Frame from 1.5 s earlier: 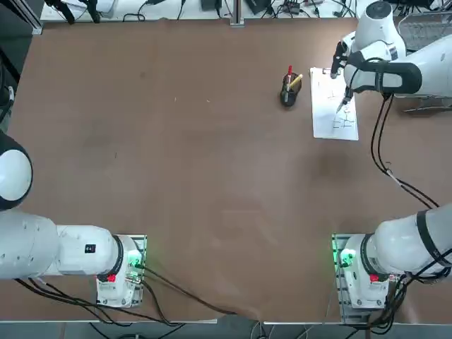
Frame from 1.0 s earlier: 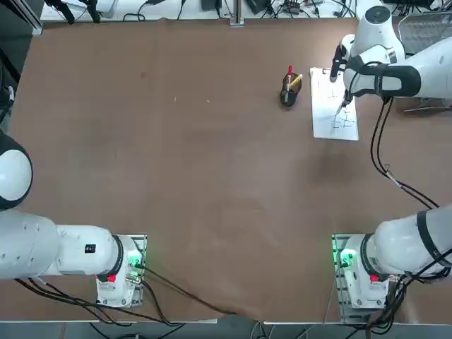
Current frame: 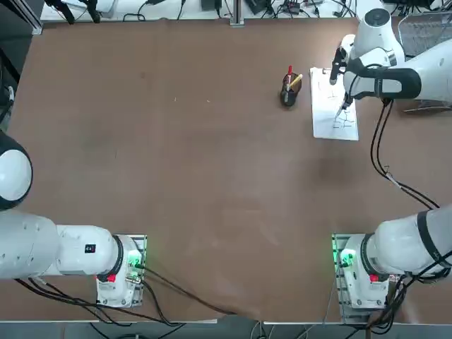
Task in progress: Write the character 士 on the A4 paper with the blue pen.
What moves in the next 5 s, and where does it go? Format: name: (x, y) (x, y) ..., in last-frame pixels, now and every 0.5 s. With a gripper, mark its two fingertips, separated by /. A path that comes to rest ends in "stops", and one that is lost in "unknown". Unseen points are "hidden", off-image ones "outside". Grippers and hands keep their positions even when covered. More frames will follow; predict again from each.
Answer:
blue pen: (343, 108) (342, 111) (342, 114) (342, 116) (343, 116) (345, 103) (342, 85) (335, 71) (326, 58) (317, 57) (307, 61)
right gripper: (342, 107)/(345, 109) (341, 110)/(344, 113) (341, 114)/(344, 116) (341, 116)/(344, 118) (341, 116)/(345, 118) (343, 103)/(346, 105) (341, 85)/(345, 87) (334, 70)/(337, 72) (324, 56)/(327, 59) (314, 56)/(318, 58) (304, 60)/(308, 61)

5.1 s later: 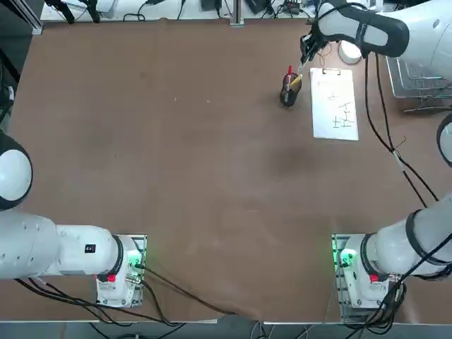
blue pen: (305, 62) (302, 72) (298, 81) (297, 83) (296, 84) (295, 87) (296, 91) stops
right gripper: (302, 61)/(306, 62) (298, 71)/(303, 72) (295, 81)/(299, 83) (294, 81)/(298, 83) (293, 81)/(297, 83) (291, 83)/(296, 85) (288, 81)/(301, 84) (291, 74)/(308, 73) (305, 60)/(324, 56) (329, 39)/(350, 36) (353, 25)/(376, 23)

